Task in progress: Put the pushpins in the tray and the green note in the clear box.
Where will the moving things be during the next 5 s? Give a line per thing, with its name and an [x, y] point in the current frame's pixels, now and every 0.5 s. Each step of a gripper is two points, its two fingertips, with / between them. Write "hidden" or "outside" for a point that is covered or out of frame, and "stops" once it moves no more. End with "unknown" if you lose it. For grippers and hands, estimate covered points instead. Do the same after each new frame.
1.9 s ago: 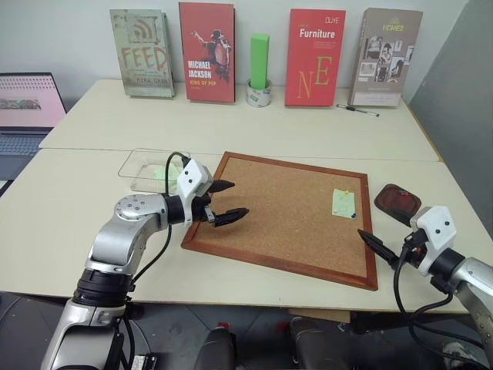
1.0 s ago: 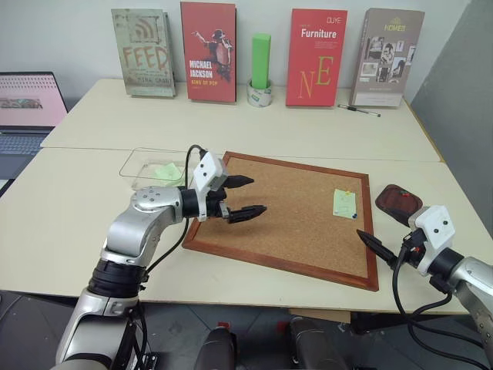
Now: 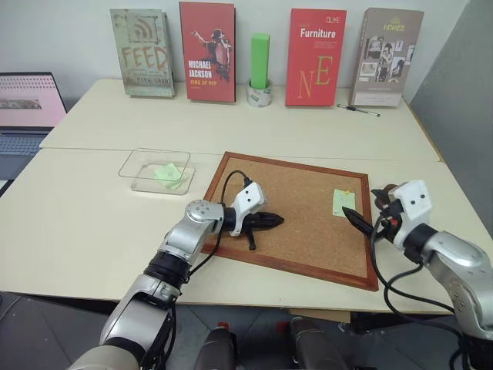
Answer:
yellow pushpin: [347, 192] [346, 192] [344, 192] [344, 191] [354, 177] hidden [383, 197] hidden hidden hidden hidden
right gripper: [342, 207]/[371, 191] [340, 194]/[360, 187] [339, 191]/[351, 188] [340, 190]/[344, 188] [352, 177]/[355, 174] [378, 199]/[381, 197] [381, 205]/[392, 195] [351, 205]/[371, 198] [342, 209]/[363, 206] [343, 213]/[351, 210] [348, 206]/[351, 203]

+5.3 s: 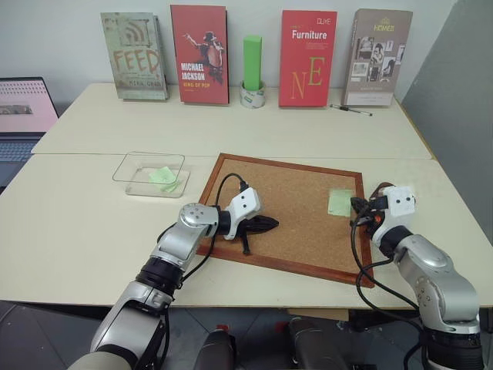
blue pushpin: [353, 201] hidden hidden hidden hidden [398, 210] [398, 210] [398, 210] hidden hidden hidden
green pushpin: [332, 211] [332, 211] [332, 211] [332, 211] [332, 211] [332, 211] [331, 211] [329, 200] [323, 178] [312, 174] [297, 179]
green paper note: [340, 202] [340, 202] [340, 202] [340, 202] [340, 202] [340, 202] [340, 202] [338, 191] [331, 169] [320, 161] [291, 187]
left gripper: [279, 222]/[279, 224] [279, 222]/[279, 224] [279, 222]/[279, 224] [279, 222]/[279, 224] [279, 222]/[279, 224] [279, 222]/[279, 224] [279, 222]/[279, 224] [278, 221]/[278, 223] [272, 196]/[273, 200] [279, 160]/[289, 172] [303, 148]/[310, 153]
right gripper: [350, 200]/[353, 197] [367, 202]/[370, 199] [384, 206]/[388, 203] [387, 204]/[400, 195] [356, 206]/[370, 198] [323, 212]/[336, 205] [323, 211]/[332, 206] [325, 199]/[328, 197] [319, 178]/[322, 175] [308, 175]/[310, 171] [293, 179]/[295, 175]

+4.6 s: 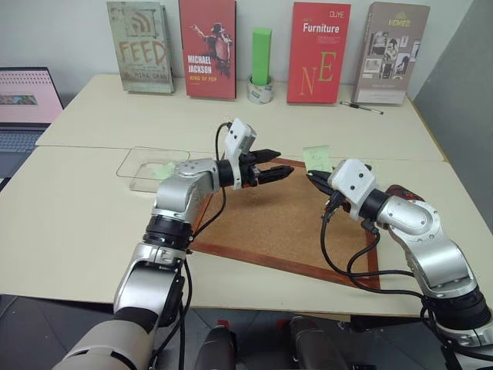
green pushpin: [310, 174] [293, 180] [298, 171] [303, 161] [302, 157] [298, 156] [329, 147] hidden hidden hidden hidden
green paper note: [317, 160] [285, 193] [290, 187] [294, 178] [293, 174] [293, 174] [288, 174] [283, 176] [280, 177] [238, 162] [186, 144]
left gripper: [281, 153]/[294, 168] [308, 147]/[313, 150] [263, 152]/[278, 159] [273, 173]/[283, 188] [293, 165]/[303, 177] [298, 169]/[301, 172] [294, 172]/[295, 174] [289, 174]/[290, 176] [285, 175]/[287, 177] [244, 160]/[245, 162] [192, 142]/[193, 144]
right gripper: [306, 175]/[308, 171] [290, 180]/[291, 176] [294, 172]/[297, 167] [299, 162]/[301, 157] [298, 157]/[300, 153] [295, 156]/[297, 151] [326, 147]/[328, 143] [359, 166]/[362, 163] [387, 205]/[391, 202] [343, 202]/[355, 187] [292, 196]/[304, 174]

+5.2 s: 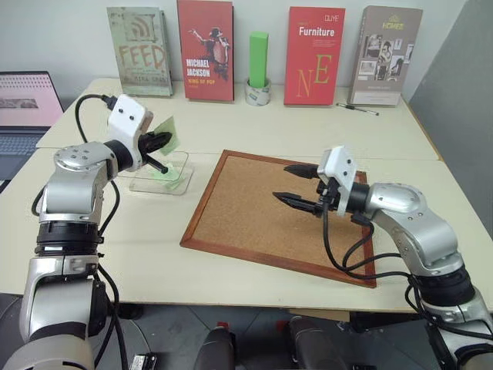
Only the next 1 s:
green paper note: [166, 136] [161, 157] [162, 174]
left gripper: [171, 134]/[172, 136] [157, 144]/[165, 150] [147, 148]/[165, 160]

